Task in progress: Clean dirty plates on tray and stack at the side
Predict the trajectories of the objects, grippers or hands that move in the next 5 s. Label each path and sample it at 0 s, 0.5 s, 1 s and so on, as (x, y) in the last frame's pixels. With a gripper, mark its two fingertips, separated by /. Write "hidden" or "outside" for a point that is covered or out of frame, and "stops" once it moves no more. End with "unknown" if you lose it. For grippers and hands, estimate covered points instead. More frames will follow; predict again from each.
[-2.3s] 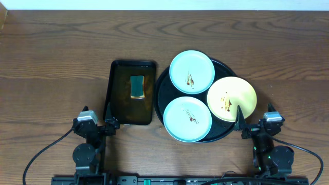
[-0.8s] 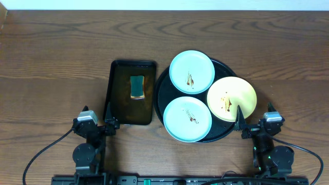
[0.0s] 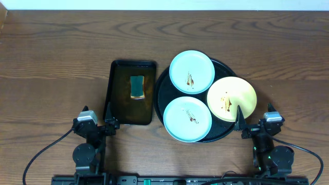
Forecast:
robot's left gripper: (87, 107)/(108, 104) (89, 109)/(110, 106) (87, 108)/(109, 105) (88, 106)/(110, 103) (89, 89)/(111, 85) (115, 73)/(135, 74) (125, 83)/(142, 83) (131, 87)/(144, 87) (137, 87)/(138, 87) (134, 85)/(135, 85) (132, 85)/(133, 85)
robot's right gripper: (239, 106)/(268, 104) (240, 107)/(267, 107) (242, 103)/(270, 104) (235, 100)/(262, 100) (235, 100)/(261, 100) (237, 99)/(263, 100) (237, 99)/(263, 100) (237, 99)/(264, 100) (237, 99)/(264, 100) (237, 95)/(263, 96) (250, 96)/(271, 100)

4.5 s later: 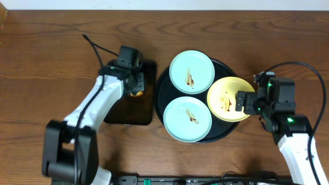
green and orange sponge: (136, 86) (136, 86) (135, 87) (136, 87) (138, 86) (141, 80) (137, 64) (134, 66) (137, 80) (159, 81) (194, 80)
yellow plate: (232, 99) (232, 99) (232, 99) (229, 100) (227, 101) (226, 101) stops
light blue plate: (188, 119) (188, 119) (188, 119) (185, 119) (182, 118) stops
robot's left gripper: (134, 85)/(135, 85) (132, 85)/(133, 85) (132, 85)/(133, 86) (133, 86)/(134, 86) (136, 85)/(137, 85) (139, 82)/(140, 82) (134, 60)/(135, 61) (129, 62)/(130, 63) (132, 82)/(133, 82) (146, 75)/(147, 75) (191, 76)/(193, 76)
robot's right gripper: (237, 95)/(263, 96) (250, 96)/(271, 100) (245, 102)/(258, 105) (250, 103)/(250, 103) (250, 103)/(250, 103) (250, 103)/(250, 103) (250, 104)/(250, 104) stops

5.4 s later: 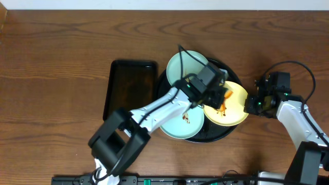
green and orange sponge: (223, 100) (230, 110) (217, 101) (212, 99) (210, 100) (208, 100) (180, 92) (151, 84) (135, 81) (131, 80) (131, 80)
yellow plate: (225, 103) (225, 104) (225, 104) (225, 105) (225, 106) (224, 107) (224, 106) (223, 105) (235, 98) (241, 92) (234, 97)
robot's left gripper: (221, 97)/(222, 98) (231, 110)/(232, 111) (218, 99)/(219, 100) (221, 107)/(222, 107) (221, 106)/(222, 106) (207, 98)/(208, 98) (183, 91)/(184, 91) (143, 78)/(144, 78) (129, 77)/(130, 77) (126, 77)/(127, 77) (126, 77)/(127, 77)
robot's right gripper: (249, 106)/(249, 106) (249, 107)/(249, 107) (249, 108)/(249, 108) (248, 109)/(248, 109) (248, 109)/(248, 109) (246, 110)/(251, 111) (244, 109)/(252, 111) (245, 107)/(245, 107) (260, 100)/(260, 100) (265, 87)/(265, 87) (260, 94)/(260, 94)

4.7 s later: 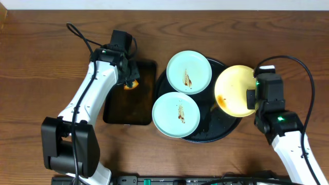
yellow plate: (240, 91) (231, 101) (234, 95) (235, 92) (234, 94) (235, 96) (237, 96) (240, 93) (242, 85) (239, 78) (237, 80)
robot's right gripper: (264, 87)/(264, 87) (255, 98)/(255, 98) (260, 97)/(260, 97) (259, 95)/(259, 95) (259, 97)/(259, 97) (260, 98)/(260, 98) (260, 99)/(260, 99) (264, 97)/(264, 97) (269, 77)/(269, 77) (256, 71)/(256, 71) (247, 72)/(247, 72)

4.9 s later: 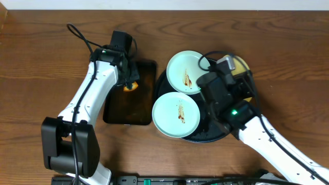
green and orange sponge: (131, 82) (131, 82) (131, 82) (131, 83) (131, 83) (131, 83) (131, 83) (145, 87) (174, 105) (186, 114) (196, 116)
yellow plate: (237, 81) (238, 78) (261, 75) (284, 83) (281, 88) stops
light blue plate: (176, 115) (176, 115) (176, 115) (176, 115) (176, 115) (176, 115) (176, 115) (179, 117) (182, 117) (185, 116) (186, 116)
robot's left gripper: (126, 79)/(127, 79) (126, 79)/(127, 79) (126, 80)/(127, 79) (126, 80)/(127, 80) (126, 81)/(127, 80) (126, 81)/(127, 80) (126, 81)/(127, 81) (140, 84)/(141, 84) (173, 102)/(174, 102) (185, 111)/(186, 111) (196, 115)/(197, 115)
robot's right gripper: (248, 73)/(248, 73) (252, 71)/(252, 71) (288, 77)/(288, 77) (309, 94)/(309, 94) (297, 84)/(305, 91) (235, 86)/(245, 89) (200, 112)/(208, 111) (200, 115)/(200, 115) (204, 115)/(204, 115) (207, 114)/(207, 114) (208, 114)/(208, 114)

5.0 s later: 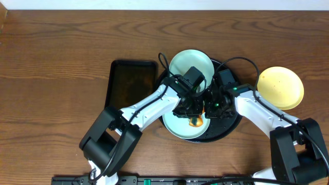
green and orange sponge: (196, 116) (192, 114) (187, 110) (175, 100) (145, 90) (136, 90) (131, 96) (133, 96) stops
light blue plate: (186, 116) (186, 114) (186, 113) (187, 114) (189, 114) (190, 115) (190, 115) (190, 115) (191, 115) (192, 116) (208, 98)
robot's left gripper: (196, 115)/(197, 115) (195, 116)/(196, 116) (183, 107)/(184, 107) (171, 96)/(172, 96) (140, 84)/(142, 84) (132, 89)/(133, 89) (125, 97)/(126, 97) (130, 94)/(131, 94) (133, 96)/(134, 96) stops
robot's right gripper: (208, 114)/(208, 114) (209, 115)/(209, 115) (209, 116)/(209, 116) (211, 117)/(211, 117) (211, 118)/(216, 118) (212, 119)/(213, 119) (212, 119)/(213, 119) (212, 119)/(213, 119) (213, 119)/(215, 119) (214, 118)/(214, 118) (230, 95)/(230, 95)

